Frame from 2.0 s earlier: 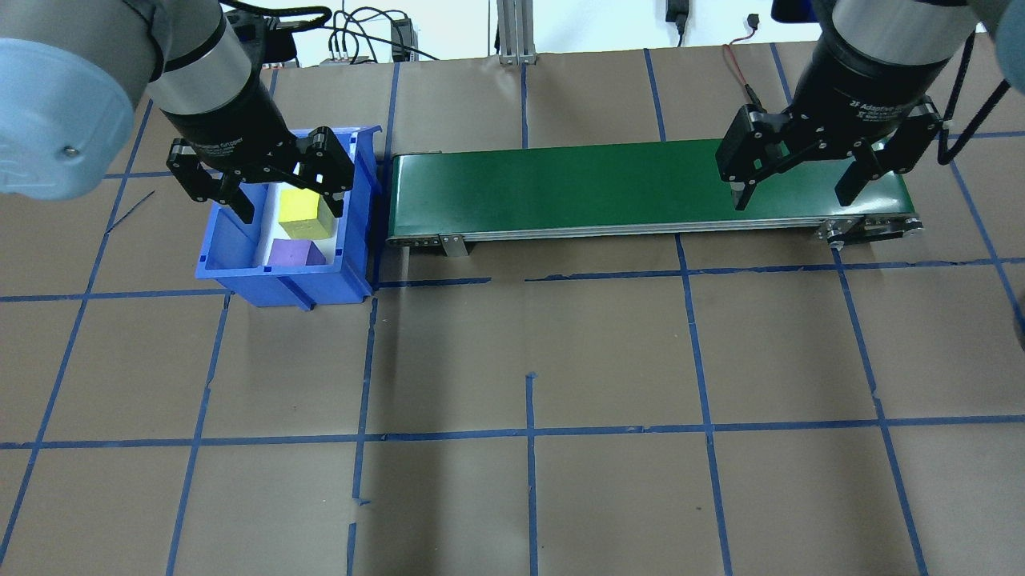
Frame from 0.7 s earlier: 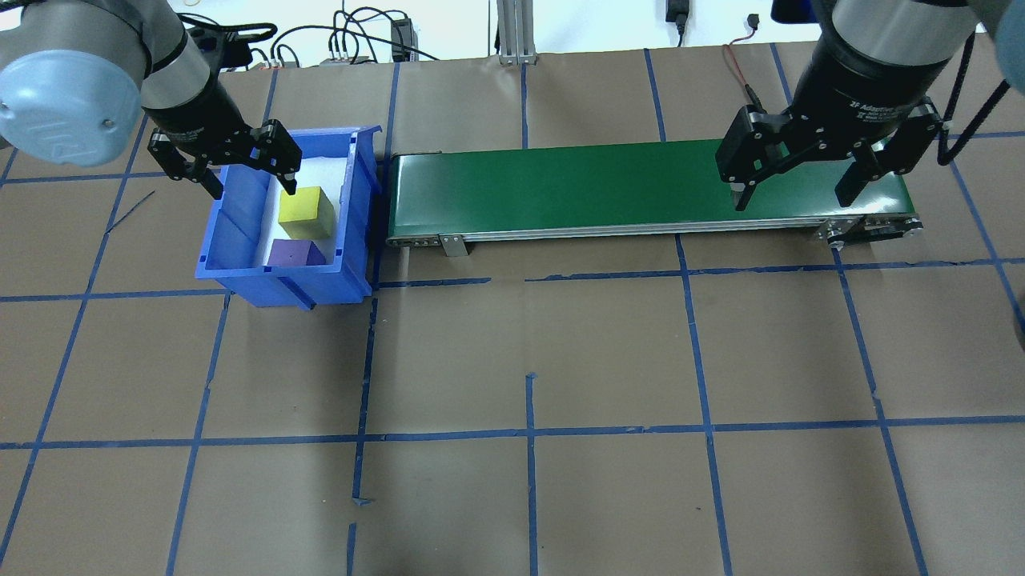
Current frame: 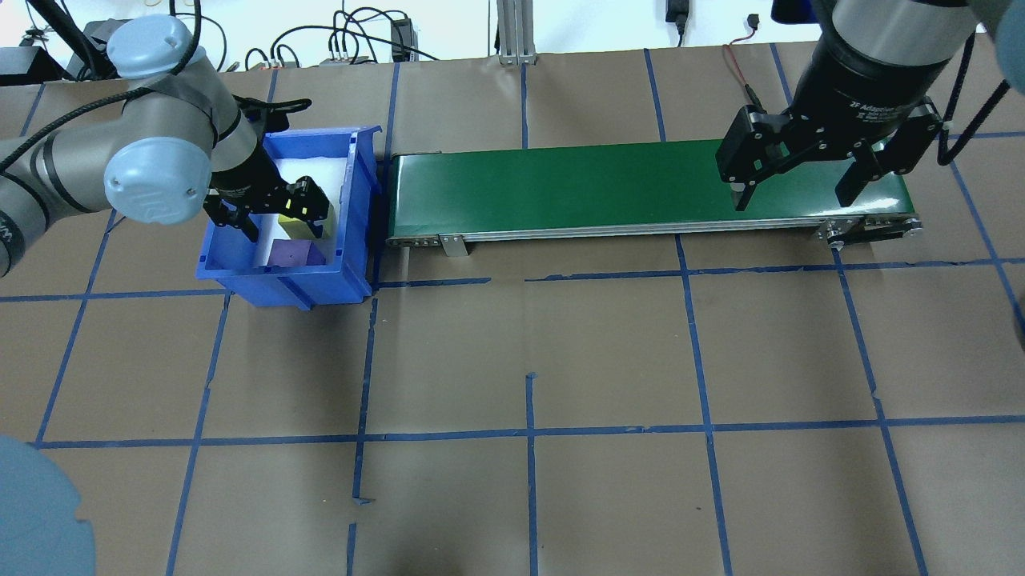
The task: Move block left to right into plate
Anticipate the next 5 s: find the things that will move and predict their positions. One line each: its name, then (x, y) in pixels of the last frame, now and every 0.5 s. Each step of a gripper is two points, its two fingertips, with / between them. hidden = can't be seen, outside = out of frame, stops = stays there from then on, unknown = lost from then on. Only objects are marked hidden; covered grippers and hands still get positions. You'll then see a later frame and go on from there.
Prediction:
purple block: (296, 259) (296, 259) (295, 257) (264, 193) (315, 144) (392, 164) (445, 178) (466, 181) (489, 181) (511, 179) (531, 179)
robot's left gripper: (257, 236)/(317, 232) (270, 252)/(322, 249) (299, 262)/(303, 262) (258, 186)/(268, 187) (319, 128)/(331, 128) (403, 159)/(413, 159) (420, 173)/(471, 170) (416, 164)/(474, 161) (357, 123)/(420, 122) (259, 119)/(321, 120) (269, 148)/(325, 150)
robot's right gripper: (740, 203)/(837, 199) (739, 203)/(837, 199) (739, 203)/(837, 200) (739, 203)/(837, 200) (739, 203)/(837, 200) (739, 204)/(837, 200) (739, 204)/(837, 201) (740, 205)/(837, 202) (739, 206)/(837, 203) (741, 203)/(838, 200) (756, 185)/(852, 186)

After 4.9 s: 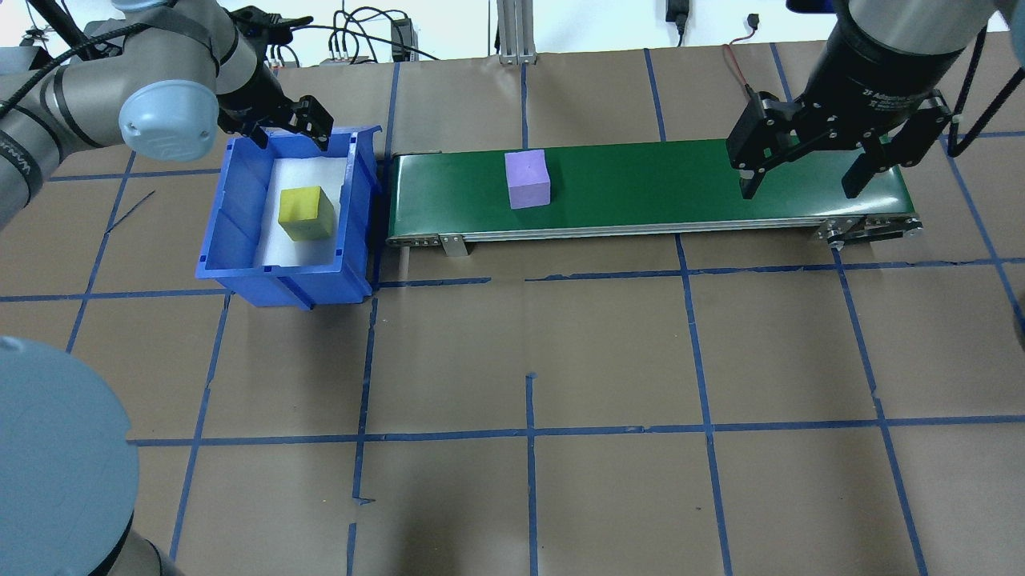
purple block: (527, 179) (550, 178) (570, 176) (592, 175) (615, 174) (638, 173) (662, 172) (684, 170) (706, 169) (729, 168) (751, 167)
yellow block: (306, 213) (306, 213) (306, 213) (306, 213) (300, 206) (292, 164) (348, 130) (412, 152) (445, 166) (468, 170) (489, 168)
robot's left gripper: (267, 143)/(324, 146) (274, 166)/(328, 168) (269, 183)/(324, 183) (277, 203)/(328, 200) (299, 220)/(311, 219) (283, 171)/(296, 170) (339, 124)/(353, 123) (408, 158)/(438, 153) (405, 165)/(462, 157) (381, 140)/(443, 132) (285, 153)/(362, 140)
robot's right gripper: (749, 190)/(845, 190) (820, 156)/(913, 160) (937, 157)/(1016, 152) (926, 153)/(988, 149) (887, 132)/(938, 128) (862, 131)/(907, 129) (851, 127)/(895, 131) (836, 127)/(881, 139) (826, 129)/(869, 142) (819, 133)/(860, 149) (814, 135)/(854, 150)

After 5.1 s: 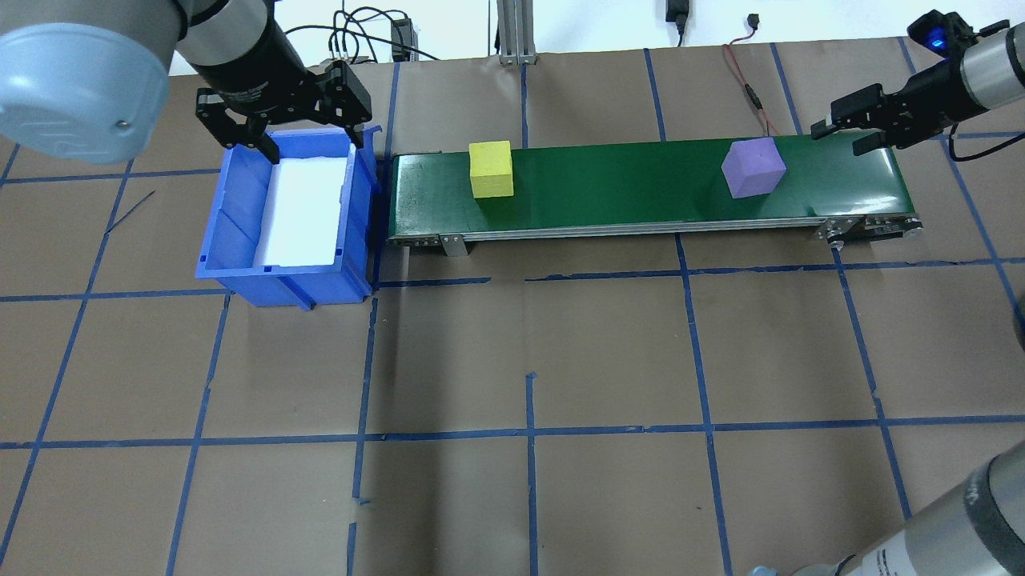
purple block: (753, 166) (776, 166) (798, 166) (825, 165) (875, 158) (1002, 205) hidden hidden hidden hidden hidden
yellow block: (492, 168) (513, 168) (535, 167) (556, 166) (577, 165) (599, 165) (621, 163) (642, 163) (663, 162) (683, 162) (704, 161)
robot's left gripper: (280, 158)/(358, 144) (254, 194)/(337, 180) (241, 211)/(326, 199) (241, 219)/(325, 207) (241, 219)/(325, 207) (243, 219)/(328, 207) (248, 218)/(332, 205) stops
robot's right gripper: (813, 135)/(853, 150) (793, 138)/(832, 152) (784, 147)/(823, 159) (807, 164)/(826, 167) (861, 157)/(879, 156) (1002, 200)/(1021, 196) outside outside outside (934, 155)/(994, 159) (833, 115)/(882, 121)

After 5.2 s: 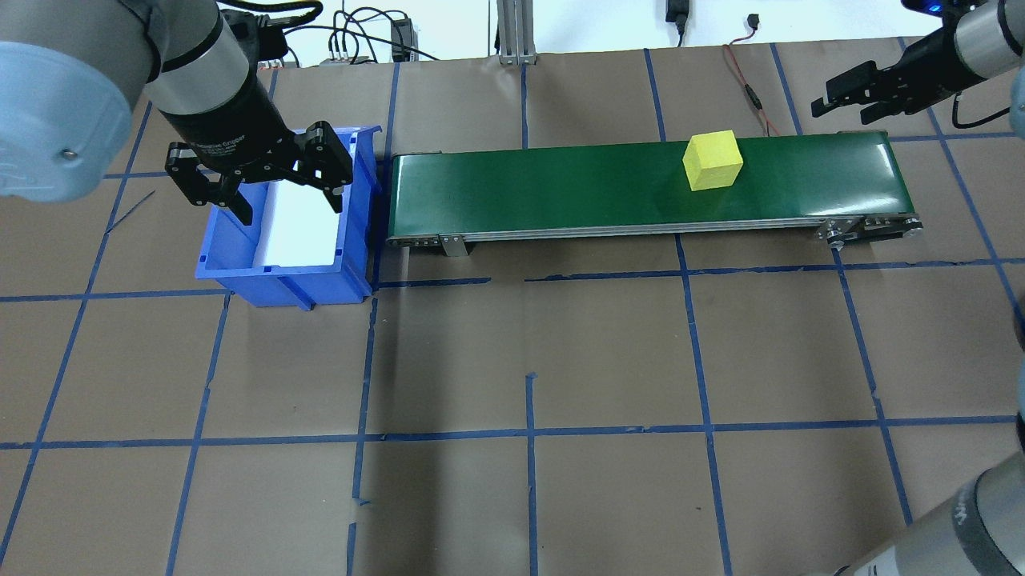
yellow block: (713, 160) (734, 158) (755, 158) (776, 158) (797, 158) (858, 168) (982, 206) hidden hidden hidden hidden
robot's right gripper: (815, 110)/(862, 117) (787, 111)/(832, 121) (773, 125)/(818, 134) (763, 140)/(808, 148) (775, 156)/(797, 159) (829, 162)/(847, 161) (989, 232)/(1014, 229) outside outside outside outside

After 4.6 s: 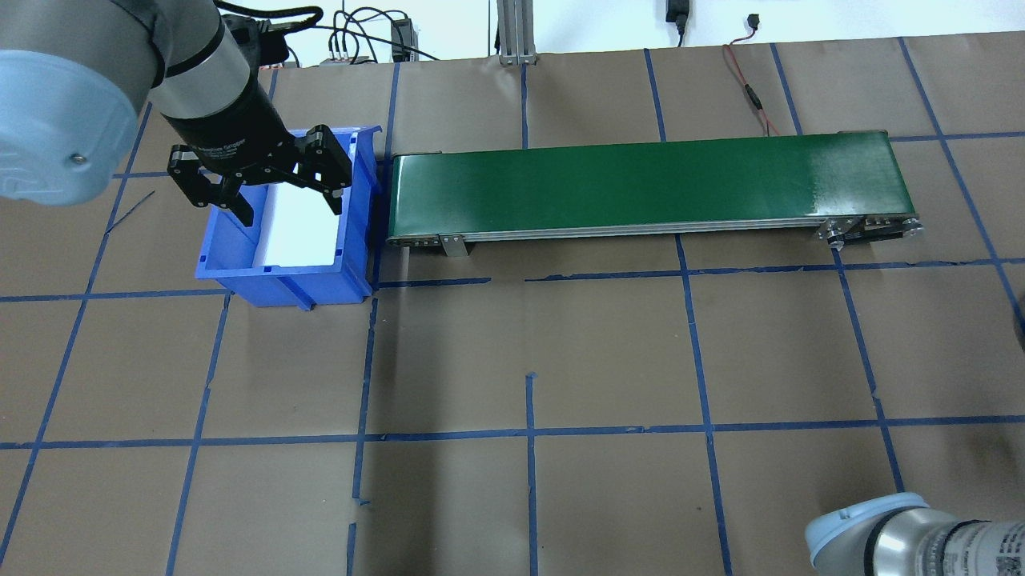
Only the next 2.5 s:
robot's right gripper: outside outside outside (866, 161)/(963, 151) (775, 164)/(871, 155) (733, 168)/(825, 168)

